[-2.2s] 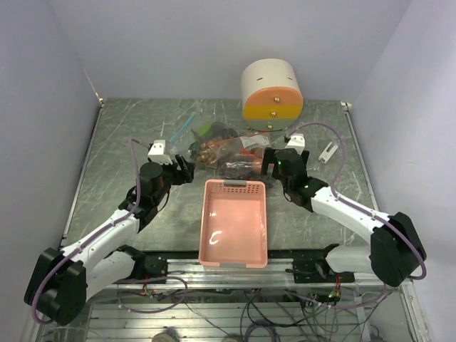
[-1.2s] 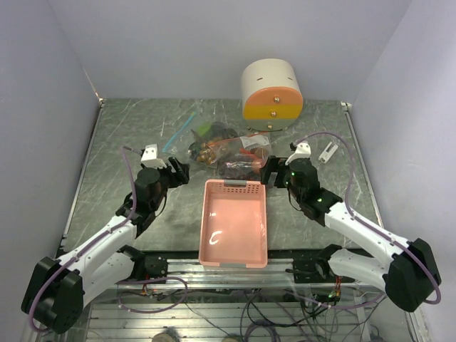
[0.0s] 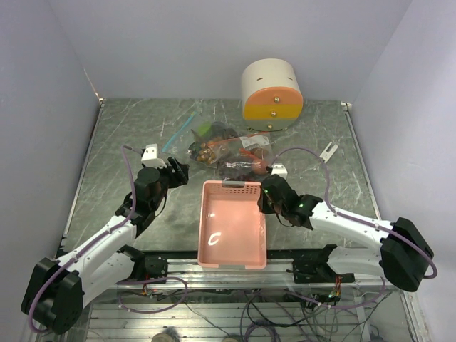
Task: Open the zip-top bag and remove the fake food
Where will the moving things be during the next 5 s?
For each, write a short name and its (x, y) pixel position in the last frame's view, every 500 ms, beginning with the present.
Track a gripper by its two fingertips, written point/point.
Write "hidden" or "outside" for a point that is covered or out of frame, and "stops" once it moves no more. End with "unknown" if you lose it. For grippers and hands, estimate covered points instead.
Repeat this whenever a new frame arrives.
pink plastic basket: (232, 224) (237, 216) (247, 192) (273, 176) (295, 180) (304, 188) (306, 186) (307, 181) (309, 183) (313, 185) (316, 185)
small white clip: (328, 152) (328, 152) (328, 152) (328, 152) hidden hidden hidden (327, 142) stops
robot's left gripper: (172, 167)/(188, 166) (172, 167)/(188, 166) (172, 167)/(188, 166) (176, 170)/(191, 169) (177, 169)/(192, 168) (179, 169)/(194, 168) stops
robot's right gripper: (258, 202)/(261, 202) (257, 193)/(259, 192) (273, 165)/(274, 165) (309, 153)/(311, 154) (330, 158)/(338, 162) (307, 162)/(323, 168) (278, 163)/(292, 168) (281, 168)/(282, 169) (280, 170)/(282, 170) (290, 172)/(291, 172) (276, 167)/(283, 166)

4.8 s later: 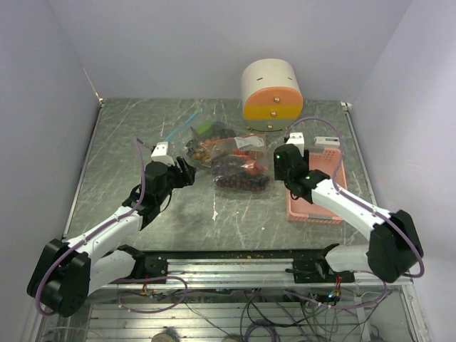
pink plastic basket: (316, 185) (316, 185) (327, 185) stops
clear bag with orange zipper: (241, 163) (241, 163) (241, 163) (241, 163) (232, 170) (230, 185) (231, 185) (230, 185) (232, 187) (238, 186) (239, 187)
fake watermelon slice: (248, 160) (248, 160) (248, 160) (248, 160) (242, 169) (242, 181) (243, 182) (242, 182) (243, 185) (246, 187) (247, 188)
robot's left gripper: (181, 170)/(196, 169) (181, 170)/(196, 170) (181, 171)/(195, 170) (178, 172)/(198, 171) (180, 171)/(197, 170) (180, 170)/(197, 169) (182, 170)/(200, 169) (182, 170)/(201, 169) (182, 167)/(201, 167) (186, 165)/(202, 167) (207, 168)/(217, 173)
robot's right gripper: (281, 169)/(297, 169) (274, 178)/(275, 178) (290, 175)/(295, 176) (251, 160)/(267, 160) (242, 170)/(243, 170) (241, 186)/(253, 183) (262, 156)/(279, 157) (253, 162)/(257, 162) (259, 162)/(260, 162) (260, 164)/(261, 164) (261, 167)/(262, 167)

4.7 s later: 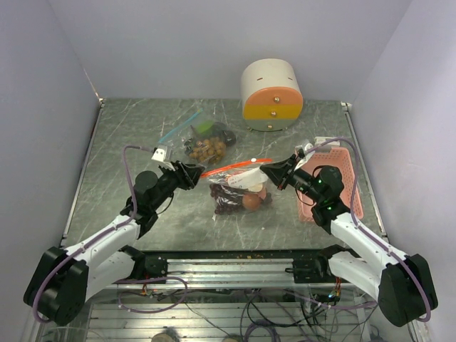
clear bag with orange zipper: (239, 186) (238, 189) (238, 191) (238, 192) (238, 193) (238, 194) (238, 194) (239, 195) stops
robot's left gripper: (196, 166)/(204, 168) (223, 164)/(235, 175) (244, 166)/(249, 184) (246, 181)/(246, 181) (245, 181)/(245, 181) (244, 181)/(244, 182) (245, 170)/(248, 183) (250, 162)/(253, 175) (252, 171)/(252, 171) (249, 169)/(251, 180) (248, 168)/(250, 185)
robot's right gripper: (261, 166)/(261, 166) (261, 168)/(261, 168) (258, 173)/(259, 172) (258, 173)/(259, 172) (256, 174)/(262, 164) (256, 169)/(256, 168) (257, 172)/(257, 171) (257, 174)/(258, 173) (257, 174)/(258, 173) (257, 174)/(258, 173) (257, 178)/(258, 178)

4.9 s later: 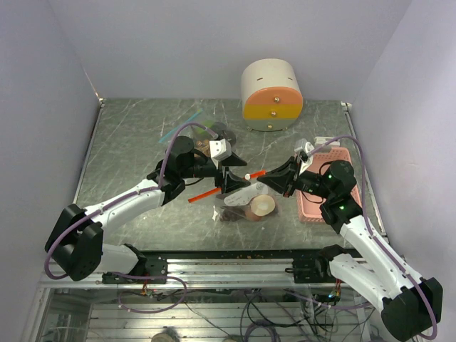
clear bag with orange zipper: (241, 197) (242, 200) (242, 200) (242, 200) (242, 200) (242, 200) (242, 197) (243, 192) (225, 187) (217, 186) (218, 187)
fake watermelon slice: hidden hidden hidden hidden hidden hidden hidden (249, 196) (230, 190) (221, 187) (222, 187)
robot's left gripper: (247, 166)/(250, 185) (253, 172)/(253, 179) (250, 175)/(249, 187) (250, 183)/(250, 183) (250, 181)/(249, 182) (250, 179)/(250, 181) (249, 179)/(249, 179) (233, 180)/(233, 180) (199, 177)/(199, 177) (198, 171)/(198, 171) (209, 180)/(209, 180)
robot's right gripper: (258, 178)/(258, 177) (257, 182)/(257, 181) (257, 182)/(257, 181) (257, 182)/(257, 181) (257, 181)/(257, 180) (257, 181)/(257, 180) (258, 177)/(259, 177) (263, 169)/(263, 168) (277, 152)/(277, 152) (255, 153)/(267, 148) (219, 162)/(233, 165)

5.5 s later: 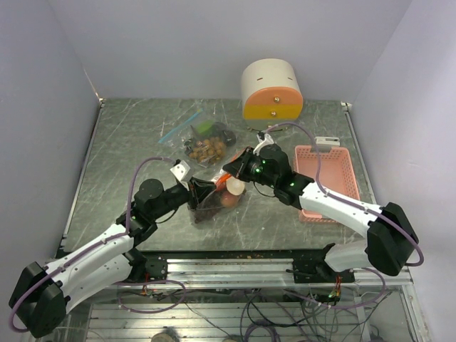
clear bag with orange zipper: (218, 190) (236, 175) (213, 160) (211, 171) (215, 190) (221, 191) (225, 193) (226, 195) (227, 196) (230, 197) (230, 197)
fake watermelon slice: (222, 188) (236, 173) hidden hidden (217, 181) (223, 183) (226, 185) (228, 185) stops
robot's left gripper: (215, 186)/(215, 186) (211, 188)/(211, 188) (209, 192)/(209, 192) (206, 187)/(206, 187) (217, 196)/(217, 196) (225, 199)/(225, 199) (232, 208)/(232, 208) (235, 209)/(236, 210) (226, 183)/(242, 197) (231, 182)/(249, 189) (232, 187)/(251, 195)
robot's right gripper: (224, 167)/(225, 167) (238, 151)/(238, 152) (204, 146)/(205, 146) (208, 162)/(208, 162) (222, 172)/(233, 172) (237, 186)/(242, 187) (244, 181)/(254, 183) (248, 186)/(250, 187) (249, 186)/(251, 186) (257, 182)/(264, 184) (267, 192)/(273, 194)

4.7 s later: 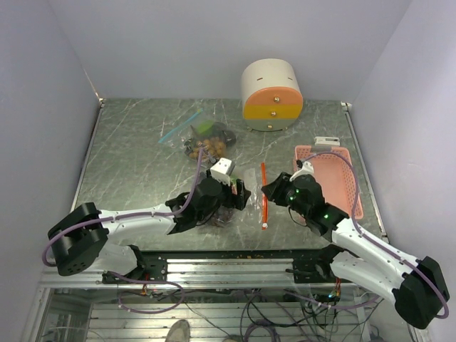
clear bag with orange zipper: (230, 197) (230, 197) (230, 197) (230, 197) (229, 197) (229, 197) (229, 196) (227, 196) (227, 196) (227, 194) (239, 189)
fake watermelon slice: (230, 185) (230, 185) (230, 185) (229, 185) (229, 185) (229, 185) (229, 185) (229, 185) (243, 185) (262, 183) (281, 183)
robot's left gripper: (231, 185)/(250, 192) (233, 190)/(252, 198) (233, 196)/(254, 205) (242, 197)/(262, 207) (251, 199)/(255, 201) (250, 197)/(250, 197) (250, 199)/(250, 199) (248, 200)/(248, 200) (245, 201)/(245, 201) (240, 199)/(240, 199) (240, 196)/(240, 196)
robot's right gripper: (263, 187)/(270, 189) (263, 192)/(269, 193) (257, 194)/(260, 194) (254, 191)/(254, 191) (253, 192)/(254, 192) (261, 188)/(265, 189) (240, 189)/(249, 189) (231, 191)/(238, 189) (244, 186)/(249, 185) (264, 181)/(271, 181) (287, 173)/(296, 174)

